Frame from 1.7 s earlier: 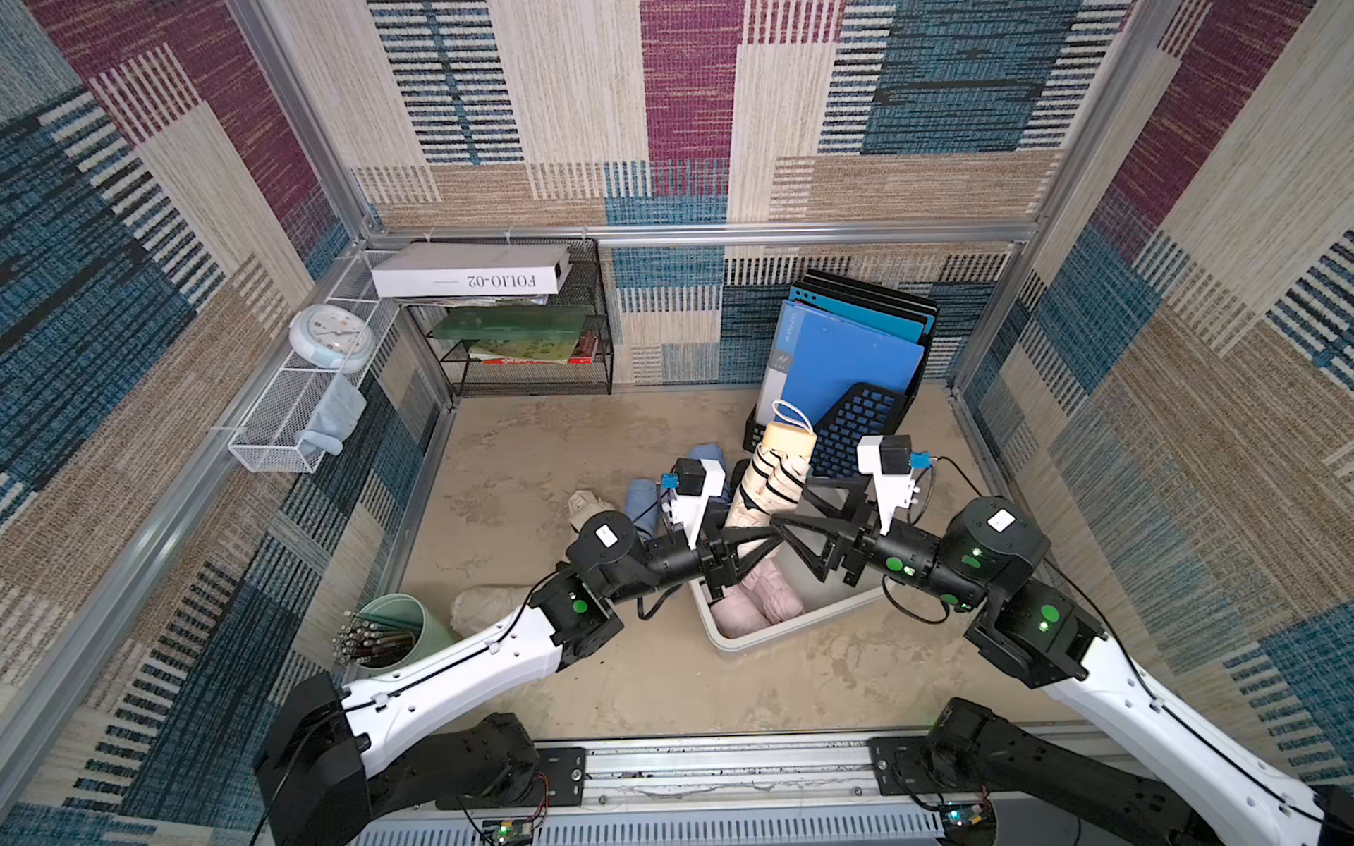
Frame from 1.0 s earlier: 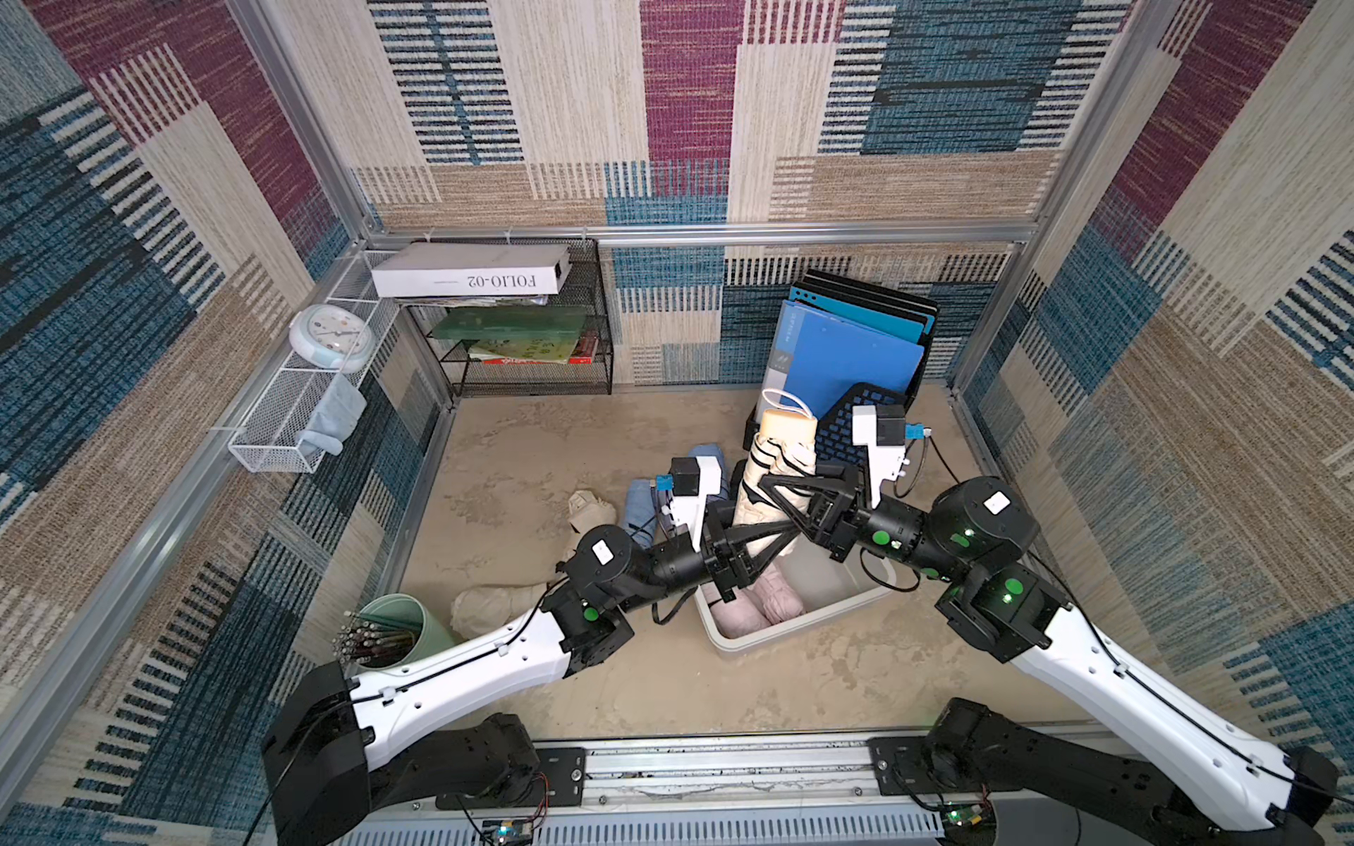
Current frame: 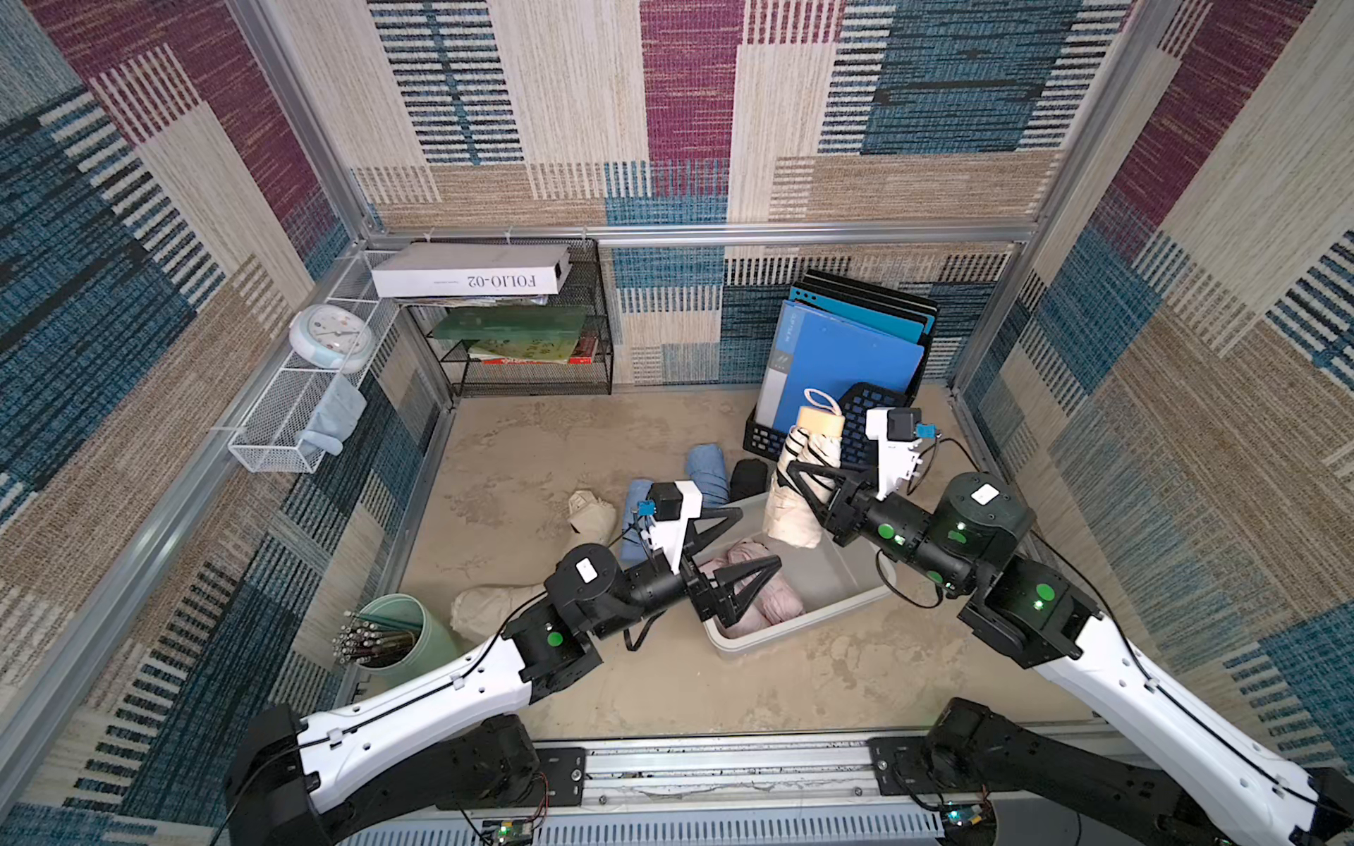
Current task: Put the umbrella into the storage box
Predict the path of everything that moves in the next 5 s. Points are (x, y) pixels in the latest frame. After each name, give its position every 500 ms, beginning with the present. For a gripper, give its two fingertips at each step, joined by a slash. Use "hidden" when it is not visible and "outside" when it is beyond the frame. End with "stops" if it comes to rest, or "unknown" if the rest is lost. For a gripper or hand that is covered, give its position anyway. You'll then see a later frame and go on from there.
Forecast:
beige umbrella with black stripes: (804, 478) (805, 509) (806, 540) (806, 562) stops
robot's left gripper: (742, 513)/(779, 562) (672, 536)/(721, 542) (631, 563)/(677, 540) (622, 561)/(665, 534) (622, 554)/(666, 528) (613, 558)/(658, 531) (586, 542)/(636, 520) (571, 530)/(623, 538) (575, 511)/(619, 526) (577, 522)/(616, 536) (586, 519)/(605, 525)
robot's right gripper: (790, 465)/(801, 461) (800, 520)/(815, 515) (796, 548)/(809, 540) (782, 563)/(795, 555) (785, 571)/(796, 564) (787, 562)/(807, 553) (787, 536)/(810, 527) (797, 517)/(826, 509) (802, 522)/(832, 517) (803, 517)/(833, 512) (806, 512)/(836, 506)

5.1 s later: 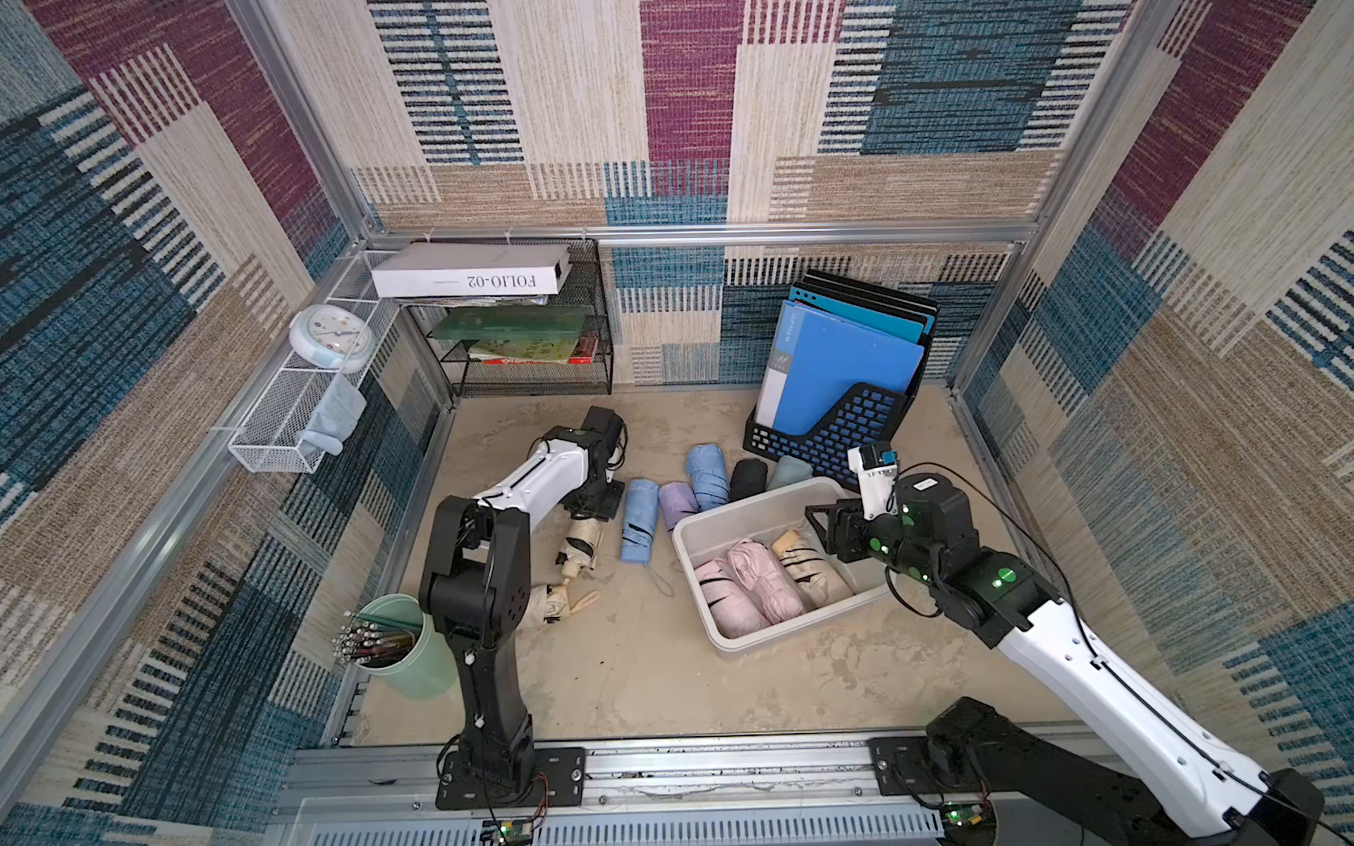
cream umbrella with black band: (582, 531) (597, 497) (646, 482) (702, 478) (717, 474) (728, 467) (764, 454) (765, 462) (742, 486) (720, 509) (706, 490)
robot's left gripper: (586, 510)/(604, 515) (589, 464)/(610, 461) (631, 445)/(641, 436) (703, 442)/(708, 442) (721, 437)/(725, 441) (702, 436)/(722, 449) (638, 407)/(688, 438) (666, 504)/(700, 475) (694, 531)/(712, 487) (702, 535)/(712, 507) (698, 506)/(704, 493)
robot's right gripper: (807, 510)/(837, 504) (794, 500)/(822, 494) (739, 483)/(759, 477) (713, 486)/(726, 477) (711, 501)/(712, 494) (716, 492)/(719, 486) (777, 469)/(790, 453) (780, 499)/(781, 479) (739, 520)/(736, 504) (723, 503)/(722, 487) (729, 518)/(739, 467)

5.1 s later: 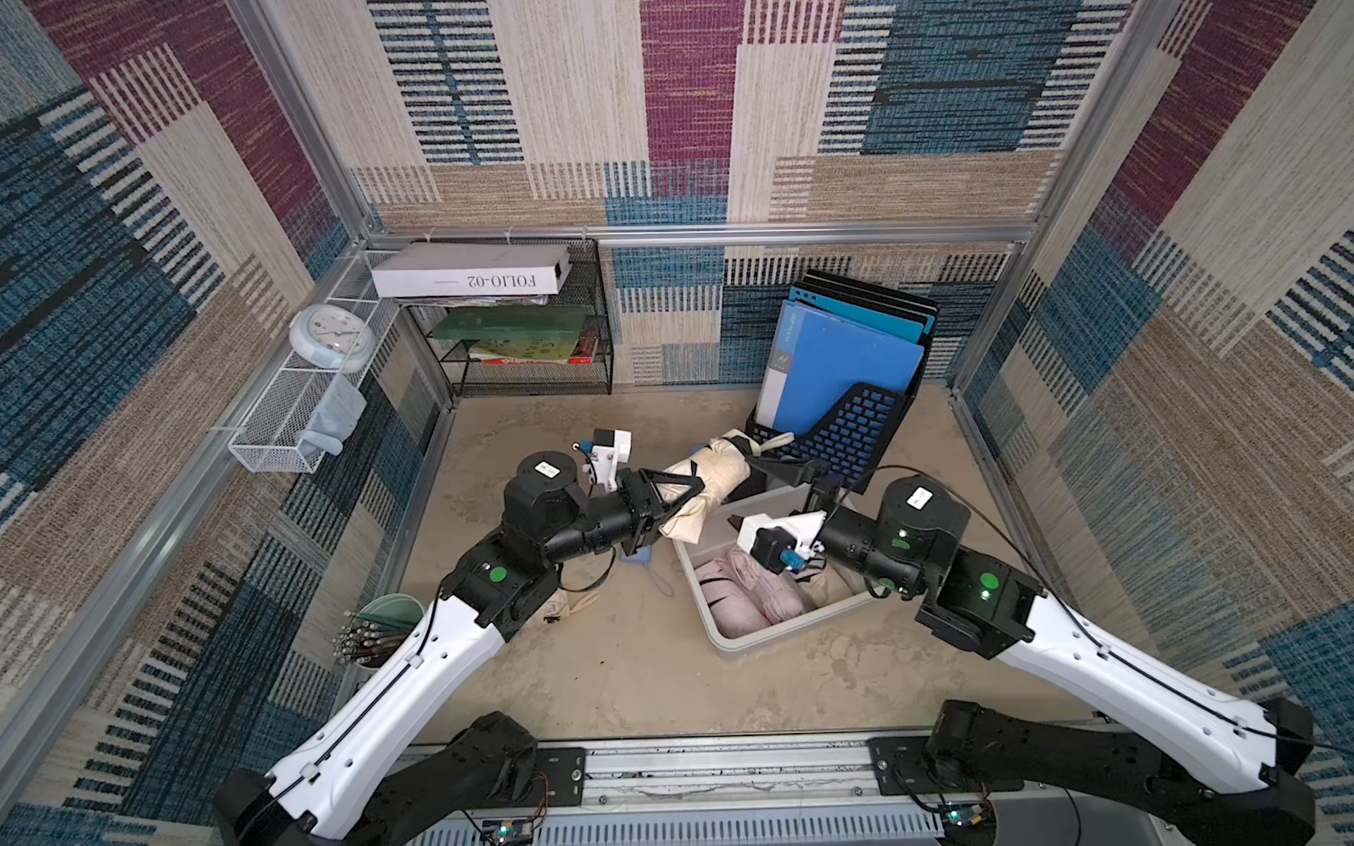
cream umbrella with black band: (704, 486) (697, 421) (707, 418) (718, 419) (734, 420) (760, 431) (798, 466) (818, 524) (833, 552) (829, 556) (821, 558)
robot's left gripper: (695, 497)/(701, 485) (688, 433)/(697, 428) (717, 425)/(724, 426) (718, 437)/(724, 438) (729, 438)/(735, 439) (741, 447)/(759, 446) (680, 527)/(714, 514) (678, 573)/(712, 552) (679, 578)/(702, 562) stops
robot's right gripper: (730, 516)/(748, 460) (731, 466)/(759, 461) (725, 411)/(739, 416) (737, 393)/(743, 400) (746, 393)/(748, 399) (763, 400)/(765, 404) (791, 434)/(803, 437) (800, 499)/(817, 494) (815, 532)/(830, 522) (815, 551)/(828, 542) (789, 560)/(802, 554)

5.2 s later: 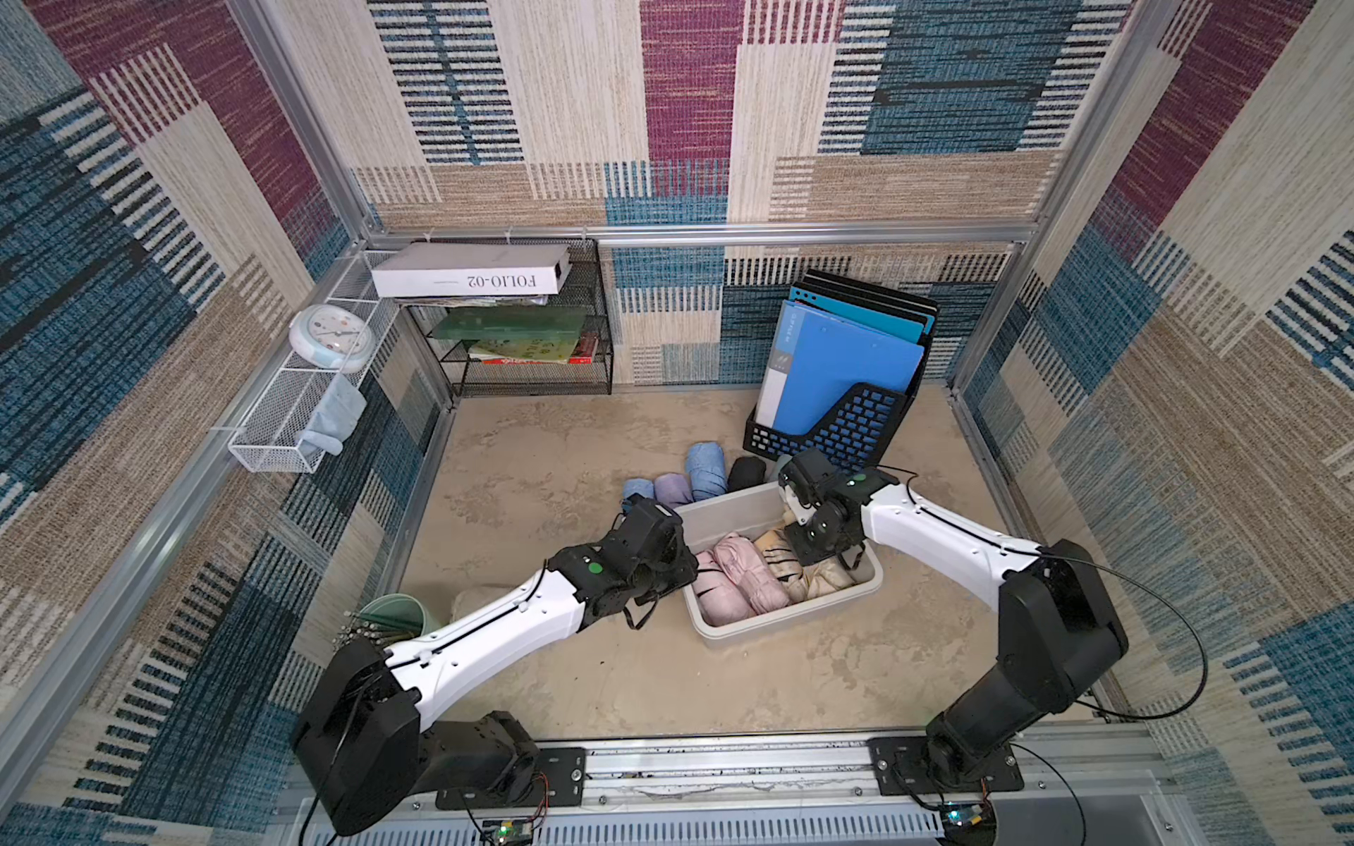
beige folded umbrella: (510, 609) (510, 609) (510, 609) (510, 609) (510, 609) (510, 609) (510, 609) (567, 579) (639, 542) (711, 504) (738, 514)
robot's left gripper: (683, 570)/(698, 562) (682, 567)/(697, 559) (682, 567)/(698, 559) (589, 561)/(629, 529) (513, 637)/(545, 585) (514, 636)/(537, 586) (527, 621)/(540, 592) (549, 606)/(559, 586) (595, 513)/(618, 505) (685, 497)/(697, 523) (733, 506)/(724, 531)
robot's right gripper: (800, 552)/(816, 546) (814, 545)/(828, 540) (800, 559)/(813, 555) (778, 519)/(811, 511) (752, 525)/(786, 515) (750, 528)/(784, 518) (758, 523)/(790, 514) (763, 519)/(795, 511) (763, 488)/(795, 482) (787, 456)/(828, 452) (756, 497)/(798, 490)

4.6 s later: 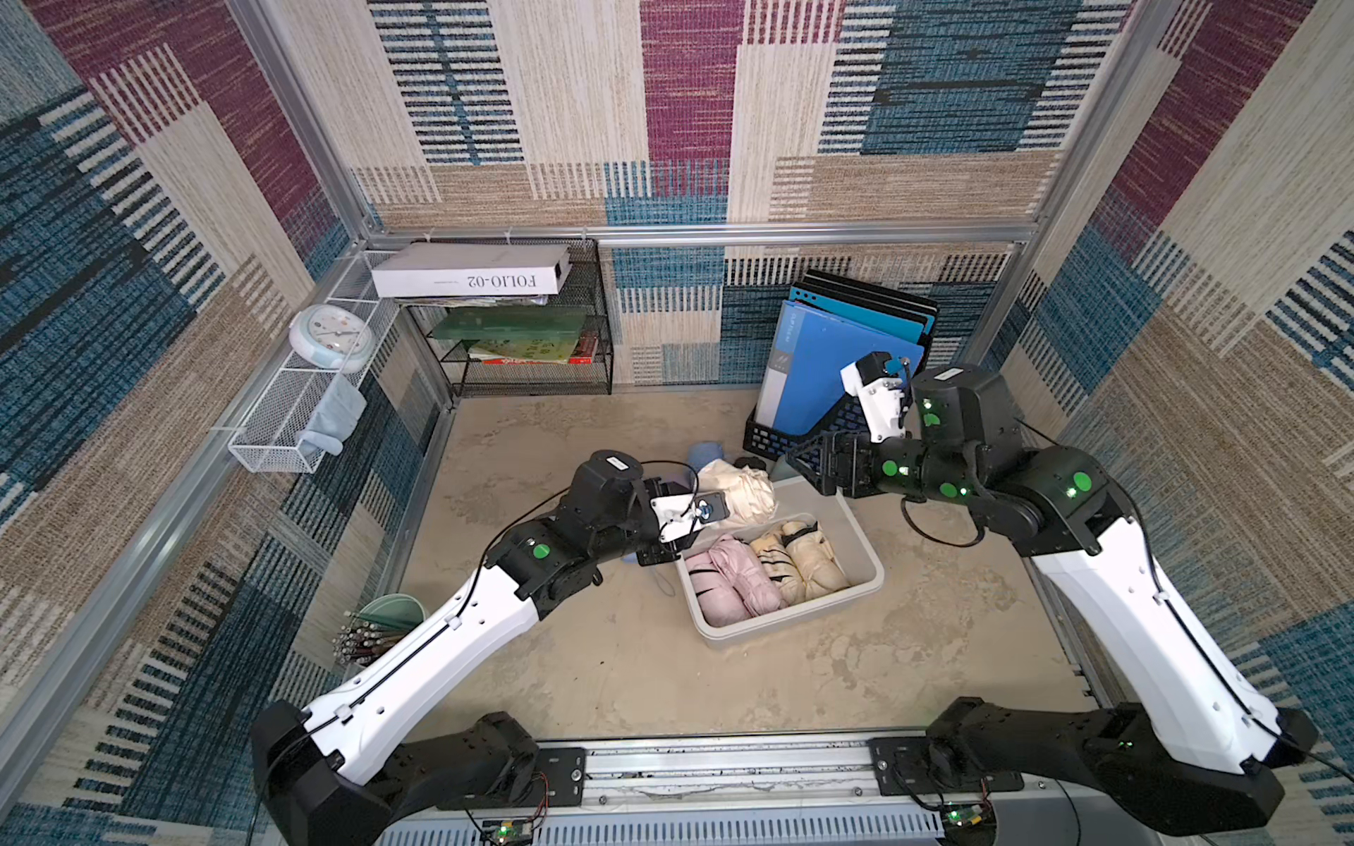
beige folded umbrella: (726, 497) (741, 518) (756, 539) (767, 556) (761, 556) (756, 556) (748, 558) (734, 567) (719, 575) stops
robot's left gripper: (697, 495)/(704, 523) (738, 504)/(728, 527) (754, 508)/(741, 527) (757, 506)/(743, 525) (746, 477)/(731, 534) (687, 487)/(716, 555) (635, 561)/(682, 552) (662, 582)/(689, 565) (668, 575)/(689, 561) (632, 544)/(663, 524) (590, 542)/(634, 519)
robot's right gripper: (786, 456)/(827, 452) (751, 511)/(793, 504) (746, 550)/(776, 545) (743, 549)/(759, 547) (750, 543)/(763, 543) (763, 543)/(778, 545) (736, 569)/(751, 570) (715, 588)/(737, 587) (721, 578)/(745, 575) (712, 578)/(747, 574) (730, 527)/(773, 524)

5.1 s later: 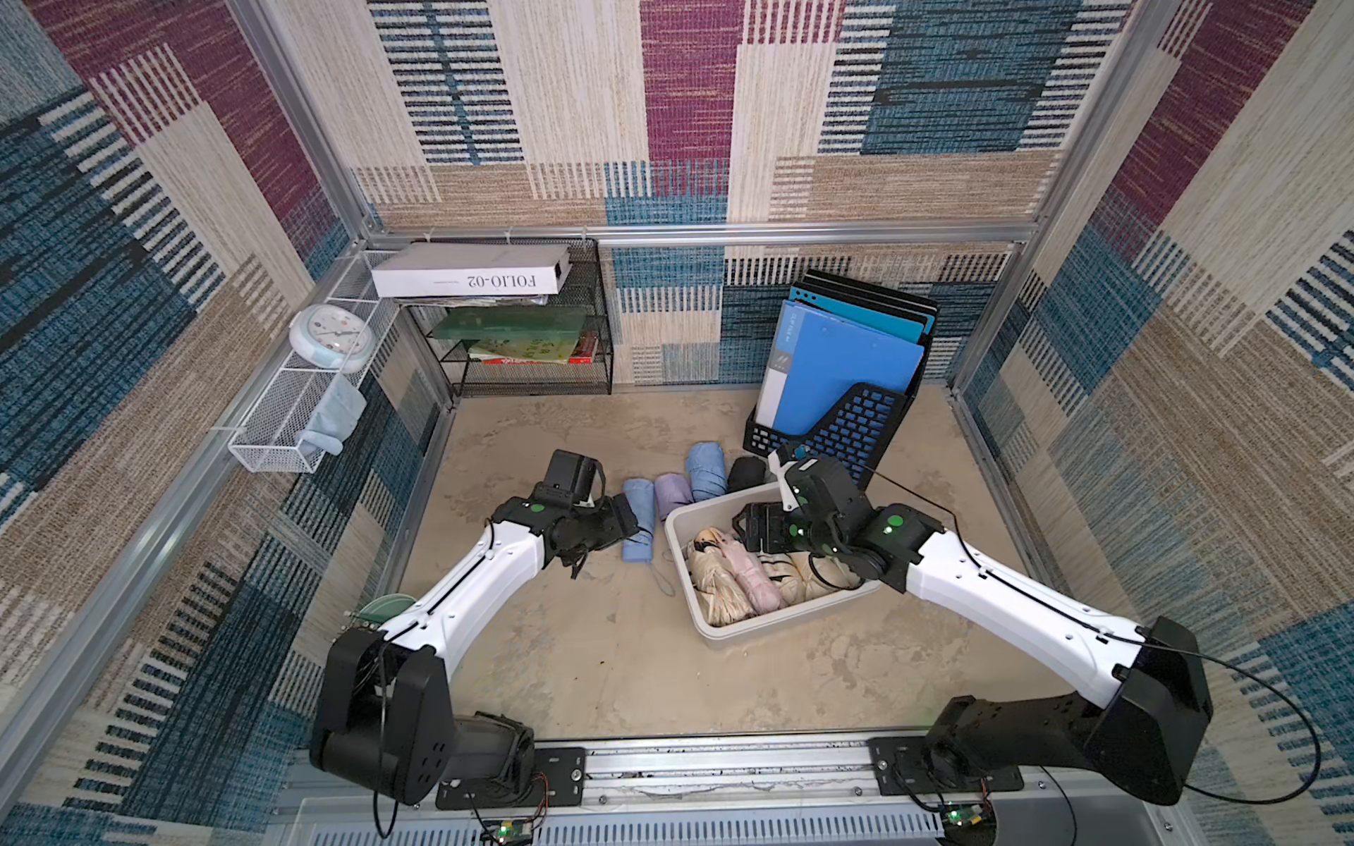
light blue folded umbrella: (637, 520) (637, 520) (637, 520) (636, 520) (633, 520) (631, 520) (632, 483) (705, 475) (762, 531) (772, 539) (774, 533)
robot's left gripper: (591, 543)/(636, 521) (591, 535)/(636, 515) (602, 522)/(650, 504) (613, 512)/(654, 506) (618, 510)/(656, 508) (622, 508)/(645, 506) (615, 465)/(641, 461) (712, 447)/(731, 473) (777, 513)/(769, 546) stops
robot's right gripper: (734, 522)/(777, 519) (754, 515)/(798, 516) (764, 515)/(807, 516) (769, 515)/(812, 518) (764, 509)/(808, 512) (769, 504)/(812, 507) (765, 498)/(807, 497) (798, 449)/(843, 451) (799, 480)/(840, 480) (777, 532)/(806, 532) (765, 539)/(784, 539)

